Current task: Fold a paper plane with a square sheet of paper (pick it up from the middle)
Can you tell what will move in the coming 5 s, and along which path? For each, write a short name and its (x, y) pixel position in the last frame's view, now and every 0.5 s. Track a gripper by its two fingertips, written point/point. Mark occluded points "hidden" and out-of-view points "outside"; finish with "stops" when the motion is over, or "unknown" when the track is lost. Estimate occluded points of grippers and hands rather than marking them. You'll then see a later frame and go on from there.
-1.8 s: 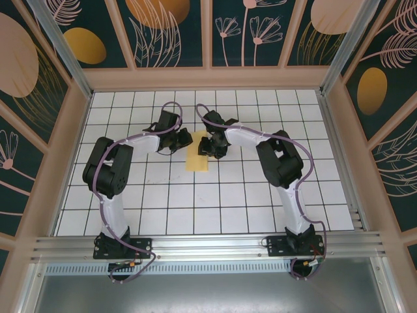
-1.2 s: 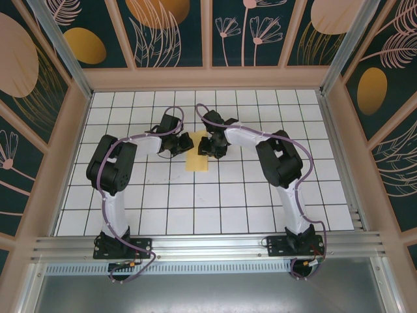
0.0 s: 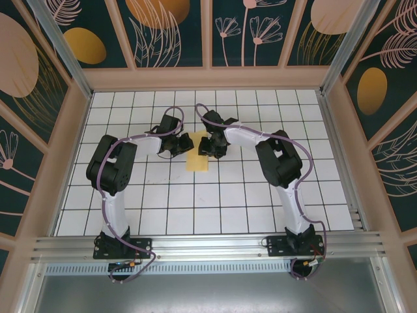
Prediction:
robot's left gripper: (191, 147)/(192, 146) (188, 139)/(189, 138) (190, 146)/(191, 145) (191, 148)/(192, 148) stops
robot's right gripper: (203, 156)/(211, 157) (204, 156)/(211, 157) (203, 156)/(211, 157) (203, 156)/(212, 157) (202, 154)/(211, 155) (206, 140)/(209, 140) (201, 149)/(202, 149) (209, 149)/(210, 149) (201, 138)/(201, 138) (204, 142)/(204, 142) (208, 128)/(208, 128)

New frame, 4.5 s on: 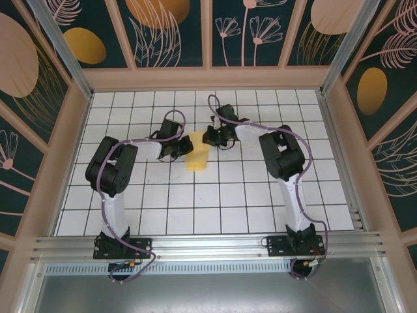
robot's left gripper: (190, 149)/(191, 149) (190, 149)/(191, 149) (190, 149)/(191, 149) (190, 149)/(190, 149) (190, 149)/(191, 149) (190, 149)/(191, 149) (190, 149)/(190, 149) (190, 149)/(190, 149) (190, 149)/(190, 149) (189, 150)/(190, 149) (179, 151)/(184, 148)
robot's right gripper: (204, 142)/(204, 142) (208, 128)/(208, 128) (200, 136)/(200, 136) (208, 131)/(208, 131) (209, 137)/(209, 137) (203, 155)/(204, 155) (207, 163)/(207, 163) (201, 163)/(201, 163) (206, 169)/(207, 169) (207, 154)/(207, 154) (201, 152)/(202, 152)

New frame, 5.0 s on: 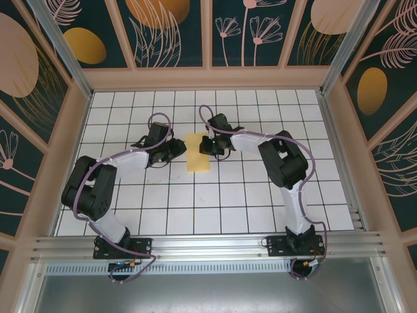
folded yellow paper: (197, 153) (195, 167) (195, 167) (203, 164) (203, 164) (203, 164) (204, 163) (204, 162) stops
robot's left gripper: (179, 151)/(184, 148) (182, 154)/(186, 151) (184, 158)/(186, 156) (199, 163)/(201, 162) (213, 168)/(213, 168) (212, 166)/(212, 166) (210, 170)/(211, 170) stops
robot's right gripper: (201, 151)/(202, 152) (200, 167)/(200, 168) (199, 150)/(199, 150) (218, 151)/(218, 151) (219, 158)/(219, 158) (214, 161)/(214, 161) (213, 162)/(213, 162) (215, 158)/(215, 159) (225, 144)/(225, 144) (215, 150)/(215, 150) (215, 154)/(215, 154)

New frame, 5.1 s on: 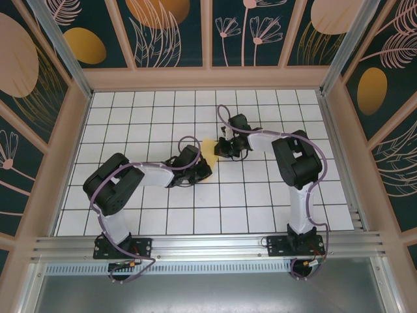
robot's left gripper: (210, 173)/(210, 173) (206, 182)/(206, 181) (184, 155)/(190, 152) (166, 163)/(174, 158) (169, 163)/(176, 158) (184, 168)/(192, 163) (192, 176)/(201, 170) (194, 180)/(203, 173) (197, 180)/(207, 174) (202, 177)/(207, 172) (201, 177)/(206, 173)
robot's right gripper: (215, 154)/(215, 154) (215, 154)/(215, 154) (205, 152)/(206, 152) (194, 157)/(195, 157) (198, 167)/(199, 166) (210, 154)/(213, 155) (212, 160)/(215, 160) (213, 160)/(216, 161) (213, 160)/(215, 161) (213, 162)/(215, 163) (215, 167)/(216, 168)

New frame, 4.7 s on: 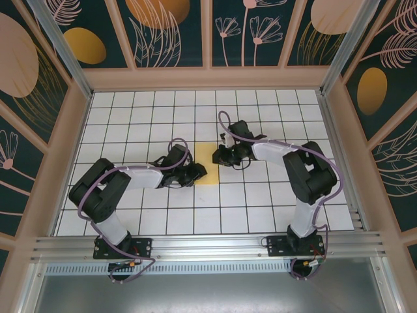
robot's left gripper: (201, 178)/(206, 174) (201, 177)/(206, 173) (208, 168)/(213, 163) (208, 169)/(216, 162) (207, 168)/(215, 161) (208, 167)/(214, 163) (207, 169)/(212, 165) (208, 165)/(212, 162) (209, 170)/(213, 167) stops
robot's right gripper: (213, 162)/(215, 162) (215, 171)/(216, 171) (215, 171)/(216, 171) (220, 167)/(222, 168) (221, 164)/(227, 166) (218, 162)/(222, 164) (218, 163)/(219, 163) (217, 168)/(217, 168) stops

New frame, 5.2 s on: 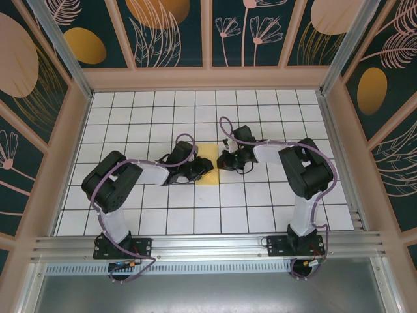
robot's left gripper: (210, 171)/(213, 168) (210, 172)/(213, 169) (210, 172)/(213, 169) (209, 172)/(212, 170) (209, 172)/(211, 170) (209, 170)/(211, 168) (207, 168)/(209, 167) (205, 168)/(207, 166) (200, 166)/(203, 164) (196, 162)/(200, 159) (204, 166)/(206, 165)

